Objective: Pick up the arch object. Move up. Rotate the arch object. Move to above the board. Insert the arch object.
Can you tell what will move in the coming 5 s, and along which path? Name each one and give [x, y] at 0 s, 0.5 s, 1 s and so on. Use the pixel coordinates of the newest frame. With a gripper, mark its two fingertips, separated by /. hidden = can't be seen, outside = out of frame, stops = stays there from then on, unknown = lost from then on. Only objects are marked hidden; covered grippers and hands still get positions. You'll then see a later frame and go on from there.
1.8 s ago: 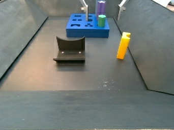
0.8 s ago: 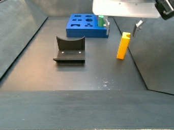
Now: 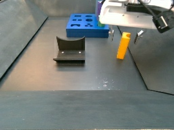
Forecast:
yellow arch block: [123, 46] [124, 45] [124, 45] [125, 44] [126, 38] [123, 30] [118, 19] [118, 12] [118, 8] [119, 4] [118, 4]
gripper: [113, 40]/[133, 43] [116, 44]/[128, 45] [118, 44]/[127, 45] [118, 43]/[127, 44] [120, 37]/[129, 38] [117, 28]/[127, 30] [111, 17]/[121, 19] [110, 4]/[122, 5] outside/[123, 0] outside/[123, 1] outside/[122, 1]

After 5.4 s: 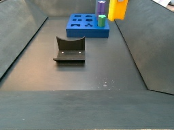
yellow arch block: [118, 4] [118, 4] [118, 11] [116, 22] [114, 32] [112, 40] [111, 44] stops
gripper: outside/[121, 1] outside/[119, 1] [115, 6]/[118, 10] [113, 19]/[116, 23] [111, 29]/[114, 33] [110, 36]/[112, 40] [108, 38]/[112, 48] [109, 30]/[114, 40] [110, 21]/[117, 31] [107, 23]/[120, 31] [105, 24]/[123, 30]

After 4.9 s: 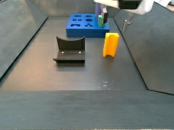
yellow arch block: [111, 45] [111, 45] [111, 45] [111, 45] [111, 45] [111, 45] [113, 37] [115, 27] [117, 18] [120, 6] hidden
gripper: [105, 23]/[123, 30] [103, 25]/[124, 29] [103, 26]/[124, 27] [103, 29]/[124, 29] [102, 37]/[122, 38] [105, 43]/[117, 44] [107, 37]/[116, 38] [108, 28]/[118, 29] [110, 17]/[121, 18] [113, 3]/[125, 5] outside

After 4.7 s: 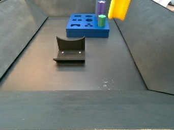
yellow arch block: [121, 2] hidden hidden hidden hidden hidden hidden [89, 0] [86, 4] [81, 9] [77, 14]
gripper: outside outside outside outside outside outside outside outside [81, 5]/[88, 4] [79, 8]/[86, 8] [74, 13]/[80, 13]

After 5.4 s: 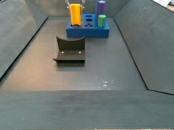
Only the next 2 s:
yellow arch block: [76, 15] [74, 16] [74, 16] [76, 17] [78, 20]
gripper: [73, 14]/[79, 14] [71, 15]/[78, 15] [70, 15]/[77, 15] [74, 16]/[81, 17] [75, 22]/[82, 22]

